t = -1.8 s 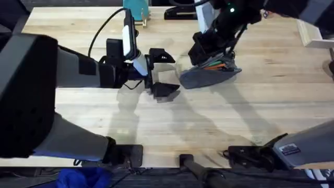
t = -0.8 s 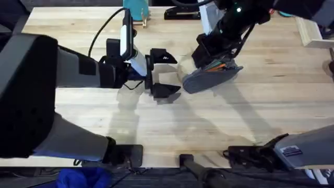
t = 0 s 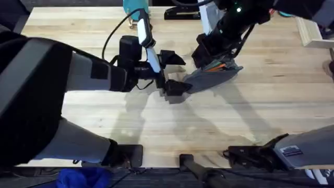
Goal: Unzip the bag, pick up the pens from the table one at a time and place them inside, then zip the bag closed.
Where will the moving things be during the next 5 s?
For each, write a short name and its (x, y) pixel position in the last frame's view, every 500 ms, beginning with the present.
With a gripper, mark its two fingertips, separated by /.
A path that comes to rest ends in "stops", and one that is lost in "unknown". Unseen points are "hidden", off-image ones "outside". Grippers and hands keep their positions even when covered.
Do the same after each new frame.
robot's left gripper: (186, 65)/(192, 83) (191, 67)/(200, 84) (194, 70)/(199, 80) (197, 74)/(197, 74) (197, 74)/(197, 74) (198, 74)/(198, 74) (198, 74)/(198, 74) (197, 74)/(197, 74) (195, 72)/(195, 72) stops
robot's right gripper: (200, 65)/(200, 65) (200, 65)/(200, 65) (200, 65)/(200, 65) (200, 64)/(200, 64) (204, 66)/(204, 66) (211, 65)/(211, 65) (223, 61)/(223, 61) (235, 58)/(235, 58) (248, 56)/(248, 56) (262, 54)/(263, 54) (260, 57)/(262, 57)

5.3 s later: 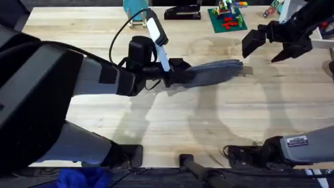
robot's left gripper: (194, 71)/(194, 71) (193, 68)/(195, 72) (189, 59)/(199, 76) (194, 55)/(203, 72) (201, 54)/(210, 73) (207, 51)/(215, 74) (216, 52)/(222, 76) (216, 56)/(223, 78) (221, 68)/(221, 68) stops
robot's right gripper: (246, 55)/(272, 59) (245, 50)/(270, 56) (245, 50)/(270, 56) (245, 50)/(270, 56) (245, 50)/(270, 56) (245, 50)/(270, 56) (245, 50)/(270, 56) (245, 50)/(270, 56) (245, 50)/(270, 56) (242, 50)/(264, 57) (262, 40)/(270, 55)

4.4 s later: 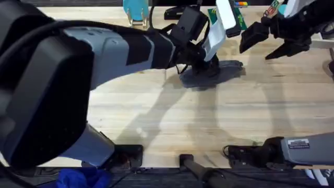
robot's right gripper: (243, 50)/(266, 56) (259, 42)/(270, 56) (261, 45)/(265, 56) (251, 55)/(256, 63) (243, 56)/(249, 62) (232, 58)/(237, 65) (232, 58)/(236, 63) (236, 61)/(236, 61) (239, 62)/(239, 62) (240, 65)/(240, 65) (243, 62)/(244, 64)

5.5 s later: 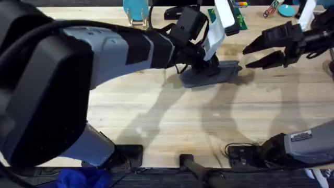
robot's right gripper: (245, 51)/(247, 64) (262, 45)/(275, 53) (257, 65)/(276, 69) (244, 68)/(262, 72) (231, 69)/(251, 72) (228, 67)/(248, 70) (225, 67)/(243, 70) (228, 69)/(236, 71) (233, 70)/(233, 70) (237, 67)/(238, 67) (245, 66)/(245, 66)

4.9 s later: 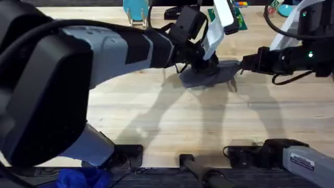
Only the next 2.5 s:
robot's right gripper: (243, 66)/(244, 66) (251, 67)/(251, 67) (252, 73)/(252, 73) (250, 77)/(250, 77) (244, 72)/(265, 82) (253, 61)/(276, 74)

